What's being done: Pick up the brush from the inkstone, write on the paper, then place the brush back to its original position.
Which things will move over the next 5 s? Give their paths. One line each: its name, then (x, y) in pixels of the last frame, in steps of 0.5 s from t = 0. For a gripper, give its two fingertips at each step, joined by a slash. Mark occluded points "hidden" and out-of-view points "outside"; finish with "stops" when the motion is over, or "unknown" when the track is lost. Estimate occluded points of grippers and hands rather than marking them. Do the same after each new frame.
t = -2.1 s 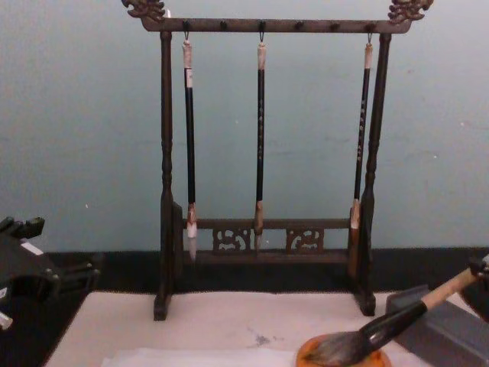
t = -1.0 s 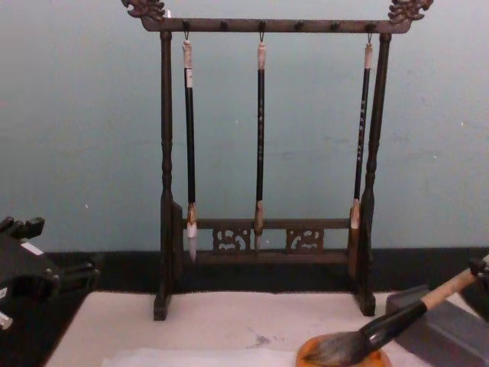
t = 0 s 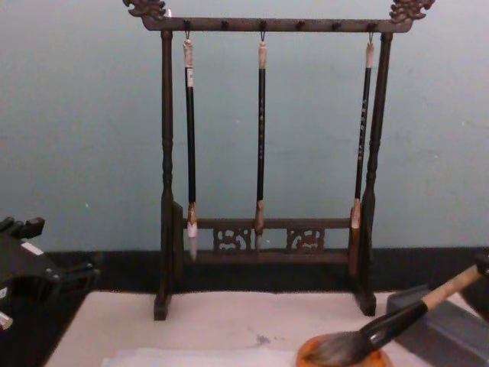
large wooden-handled calligraphy brush: (397, 317) (397, 317) (397, 317) (397, 317) (397, 317) (397, 317) (397, 317) (397, 315) (396, 312) (387, 293) (336, 258)
right gripper: (479, 261)/(487, 241) outside outside outside (459, 231)/(487, 243) (457, 231)/(487, 243) (459, 237)/(486, 245) (462, 242)/(482, 248) (464, 244)/(477, 249) (457, 224)/(467, 228) (383, 160)/(392, 164)

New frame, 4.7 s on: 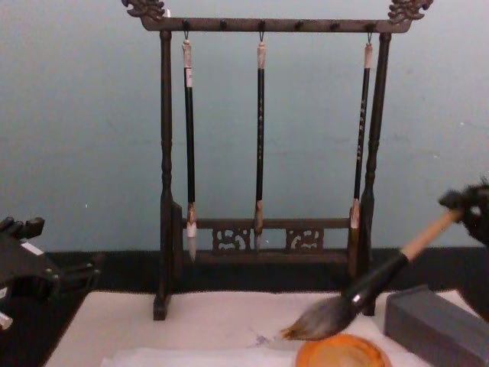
large wooden-handled calligraphy brush: (374, 278) (310, 245) (310, 258) (310, 271) (296, 278) (269, 283) (286, 294) (307, 287) (283, 279) (270, 299) (281, 298)
right gripper: (442, 200)/(452, 204) (344, 133)/(352, 137) (324, 147)/(331, 149) (303, 160)/(309, 160) (278, 164)/(283, 163) (251, 164)/(257, 162) (268, 178)/(273, 176) (290, 174)/(295, 173) (269, 161)/(274, 159) (254, 179)/(259, 177) (270, 180)/(276, 178)

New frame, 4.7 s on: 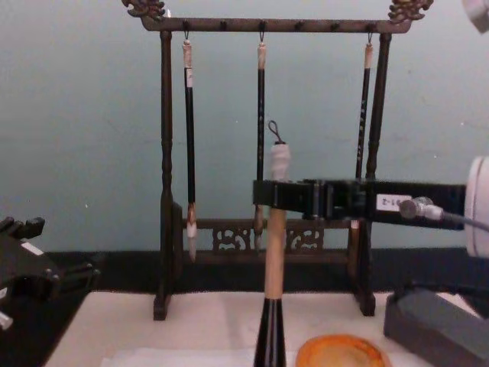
large wooden-handled calligraphy brush: (273, 313) (286, 289) (299, 265) (327, 232) (381, 214) (413, 238) (429, 287) (419, 304) (408, 307) (397, 307) (397, 305)
right gripper: (254, 193)/(260, 190) (281, 172)/(287, 170) (307, 150)/(313, 150) (360, 122)/(368, 124) (439, 118)/(448, 122) (480, 164)/(487, 169) (487, 219)/(487, 224) (480, 239)/(487, 244) (467, 245)/(476, 249) (457, 244)/(467, 248) (455, 241)/(470, 247)

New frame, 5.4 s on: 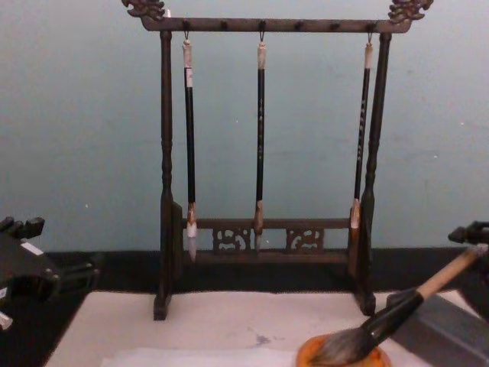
right gripper: (452, 236)/(486, 246) (448, 223)/(487, 237) (448, 221)/(487, 235) (469, 224)/(487, 231) (447, 234)/(487, 227) (417, 271)/(483, 257) (375, 281)/(437, 265) (358, 286)/(418, 269) (358, 289)/(418, 271) stops

